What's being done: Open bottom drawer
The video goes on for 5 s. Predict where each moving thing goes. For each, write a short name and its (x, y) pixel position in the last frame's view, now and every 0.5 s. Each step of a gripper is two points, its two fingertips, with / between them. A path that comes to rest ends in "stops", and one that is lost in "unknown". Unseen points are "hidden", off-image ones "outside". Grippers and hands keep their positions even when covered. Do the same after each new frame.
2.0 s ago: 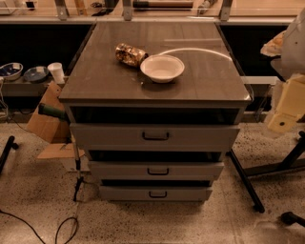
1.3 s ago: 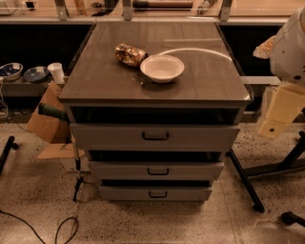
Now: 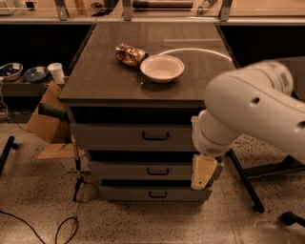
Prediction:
robot gripper with yellow fingers: (197, 188)/(193, 118) (188, 204)/(187, 139) (180, 221)/(181, 160) (164, 230)/(169, 175) (153, 237)/(162, 186) (154, 235)/(163, 185) (154, 231)/(164, 181) (151, 228)/(161, 181) (148, 232)/(158, 187) (145, 236)/(158, 193) (142, 238)/(158, 199)

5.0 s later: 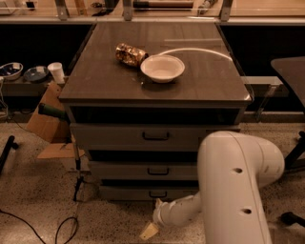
robot gripper with yellow fingers: (142, 238)/(158, 199) (142, 235)/(162, 201) (141, 231)/(164, 202) (146, 217)/(163, 200) (153, 206)/(160, 201) (158, 197)/(159, 199) (158, 191)/(159, 195) (154, 185)/(156, 191) (150, 182)/(152, 187) (147, 181)/(150, 186) (146, 180)/(148, 185)

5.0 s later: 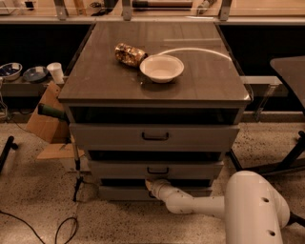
grey drawer with black handle: (156, 192) (156, 192) (156, 192) (156, 193) (155, 195) (155, 196) (155, 197) (155, 200) (155, 202) (155, 205) (155, 207)
robot gripper with yellow fingers: (146, 180)/(148, 185) (144, 181)/(147, 186) (143, 183)/(145, 187) (142, 184)/(145, 188) (142, 186)/(144, 190) (142, 189)/(144, 192) (142, 191)/(144, 195) (143, 196)/(145, 199) (144, 200)/(146, 203) (145, 205)/(147, 208) (145, 208)/(147, 211)

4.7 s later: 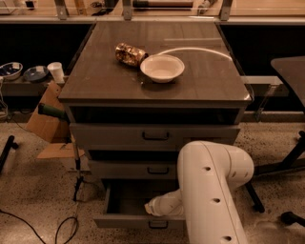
grey drawer with black handle: (155, 206) (155, 207) (155, 208) (155, 209) (155, 210) (155, 211) (155, 212) (155, 213) (156, 214) stops
robot gripper with yellow fingers: (145, 206)/(148, 210) (145, 208)/(147, 212) (144, 211)/(147, 214) (143, 213)/(146, 216) (143, 215)/(146, 218) (144, 217)/(147, 220) (146, 219)/(149, 222) (147, 221)/(150, 224) (149, 223)/(152, 226) (152, 227)/(154, 229) (153, 227)/(156, 229)

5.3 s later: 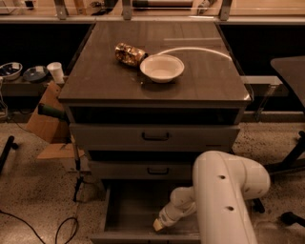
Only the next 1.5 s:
robot gripper with yellow fingers: (154, 227)/(157, 229) (158, 221)/(161, 225) (162, 216)/(164, 220) (164, 213)/(167, 217)

